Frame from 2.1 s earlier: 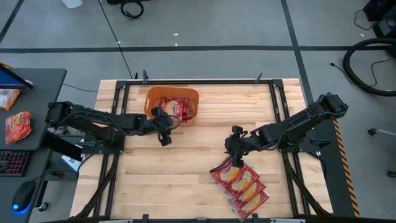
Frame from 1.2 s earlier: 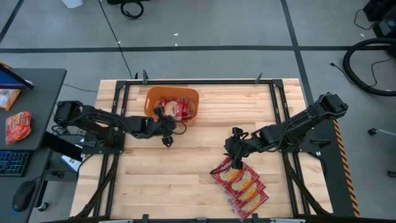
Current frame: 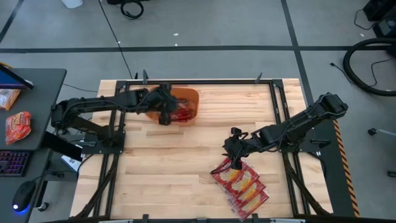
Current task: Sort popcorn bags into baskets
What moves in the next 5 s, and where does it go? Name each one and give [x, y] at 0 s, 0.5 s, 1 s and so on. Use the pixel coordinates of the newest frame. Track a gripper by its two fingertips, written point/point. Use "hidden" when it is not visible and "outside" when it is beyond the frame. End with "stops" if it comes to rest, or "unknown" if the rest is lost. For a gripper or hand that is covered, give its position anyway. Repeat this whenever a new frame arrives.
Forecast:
robot's left gripper: [177, 103]/[177, 103] [164, 103]/[164, 104] [170, 99]/[170, 100] [179, 97]/[179, 97] [183, 100]/[183, 100] [189, 103]/[189, 103] [181, 107]/[181, 107] [169, 104]/[169, 105] [167, 102]/[167, 102] [170, 101]/[167, 106] [182, 119]/[182, 125]
robot's right gripper: [222, 155]/[222, 148] [222, 155]/[223, 148] [222, 155]/[223, 148] [222, 155]/[222, 148] [220, 156]/[220, 149] [219, 156]/[219, 149] [219, 156]/[219, 149] [219, 156]/[219, 149] [219, 156]/[219, 149] [219, 156]/[219, 149] [232, 167]/[230, 160]

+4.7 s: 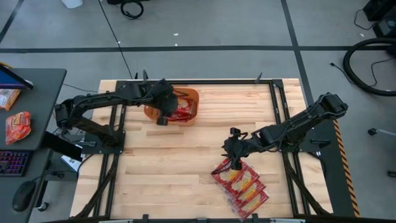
red popcorn bag: [229, 170] [229, 170] [229, 170] [228, 169] [227, 165] [224, 164] [221, 161] [218, 157] [216, 156] [210, 142] [192, 119]
robot's left gripper: [177, 107]/[176, 113] [185, 122]/[184, 128] [185, 126]/[185, 132] [185, 126]/[185, 132] [190, 138]/[188, 145] [199, 150]/[197, 156] [204, 151]/[202, 158] [209, 151]/[206, 161] [208, 155]/[208, 156] [204, 142]/[204, 143] [186, 118]/[186, 119]
robot's right gripper: [221, 155]/[221, 148] [234, 171]/[233, 164] [234, 181]/[232, 175] [236, 179]/[235, 173] [233, 172]/[233, 172] [229, 168]/[229, 168] [225, 162]/[226, 162] [222, 159]/[222, 159] [217, 158]/[217, 158] [228, 145]/[228, 140] [227, 143]/[228, 137]

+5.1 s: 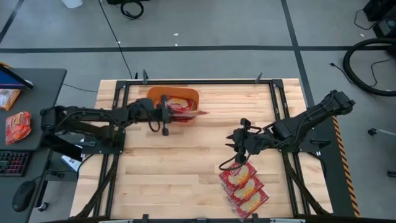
red popcorn bag: [187, 114] [179, 105] [174, 101] stops
red popcorn bag: [238, 175] [238, 175] [238, 175] [238, 175] [237, 174] [237, 174] [236, 171] [236, 167] [234, 164] [223, 162] [220, 159]
red popcorn bag: [245, 189] [245, 189] [245, 189] [245, 189] [245, 189] [245, 189] [244, 188] [243, 185] [241, 181] stops
robot's left gripper: [184, 114]/[184, 115] [174, 102]/[174, 103] [170, 99]/[171, 103] [175, 107]/[176, 112] [179, 121]/[179, 126] [178, 122]/[178, 128] [178, 123]/[178, 128] [178, 125]/[178, 130] [182, 134]/[182, 140] [190, 142]/[189, 153] [204, 149]/[202, 159]
robot's right gripper: [226, 144]/[227, 138] [224, 147]/[224, 140] [223, 147]/[224, 140] [224, 151]/[225, 145] [234, 179]/[233, 173] [241, 187]/[239, 181] [242, 188]/[241, 183] [240, 179]/[240, 177] [235, 172]/[235, 172] [225, 165]/[225, 165] [219, 159]/[219, 159]

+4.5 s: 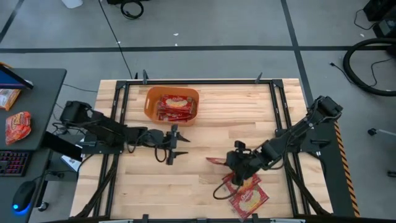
red popcorn bag: [223, 162] [220, 159] [216, 157] [211, 148] [203, 128] [191, 107] [181, 96] [174, 98] [174, 101] stops
robot's left gripper: [190, 142]/[189, 153] [204, 149]/[202, 159] [207, 153]/[206, 157] [203, 148]/[203, 149] [193, 126]/[193, 127] [182, 106]/[182, 107] [172, 94]/[172, 95] [165, 92]/[167, 97] [176, 108]/[176, 114] [184, 114]/[184, 121] [184, 114]/[184, 120]
robot's right gripper: [225, 165]/[225, 165] [219, 159]/[219, 159] [216, 158]/[216, 158] [221, 156]/[221, 152] [226, 154]/[227, 150] [226, 155]/[227, 151] [226, 156]/[227, 151] [225, 155]/[226, 151] [234, 180]/[233, 176] [242, 194]/[241, 190] [245, 192]/[244, 188]

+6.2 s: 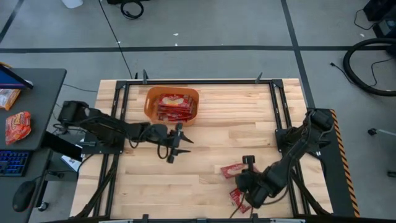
red popcorn bag: [239, 170] [236, 161] [229, 161] [229, 162] [230, 162] [230, 161] [228, 159] [216, 162] [210, 159] [203, 142] [197, 124]
robot's left gripper: [193, 143]/[191, 151] [203, 153]/[201, 163] [213, 152]/[211, 161] [212, 153]/[209, 162] [211, 152]/[209, 161] [211, 152]/[209, 162] [211, 155]/[208, 164] [211, 157]/[207, 166] [210, 159]/[206, 167] [209, 154]/[209, 155] [197, 129]/[197, 130]
robot's right gripper: [239, 176]/[239, 176] [233, 166]/[233, 166] [224, 163]/[224, 163] [236, 165]/[237, 160] [251, 167]/[250, 161] [247, 166]/[245, 162] [242, 169]/[242, 169] [229, 170]/[229, 170] [224, 165]/[224, 165] [223, 164]/[223, 163] [237, 151]/[239, 148]

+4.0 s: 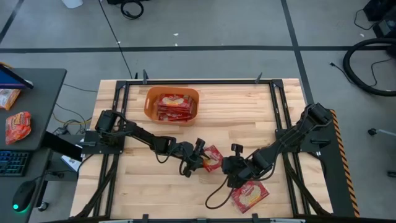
red popcorn bag: [210, 159] [203, 142] [197, 124] [182, 105] [177, 103] stops
red popcorn bag: [249, 196] [249, 196] [249, 196] [249, 196] [249, 196] [241, 180] [232, 161] [224, 144] [220, 136] [217, 131] [216, 130]
robot's left gripper: [210, 159]/[206, 167] [209, 154]/[209, 155] [197, 129]/[197, 130] [178, 101]/[179, 102] [176, 97]/[178, 103] [188, 110]/[189, 118] [194, 128]/[193, 137] [202, 134]/[200, 143] [207, 139]/[205, 147] [210, 139]/[207, 146] [208, 141]/[207, 141]
robot's right gripper: [224, 165]/[224, 165] [223, 164]/[223, 163] [237, 151]/[239, 148] [237, 155]/[238, 151] [241, 162]/[241, 159] [250, 191]/[249, 187] [251, 185]/[251, 185] [226, 150]/[226, 150] [227, 146]/[227, 141] [224, 146]/[226, 138] [222, 151]/[223, 143]

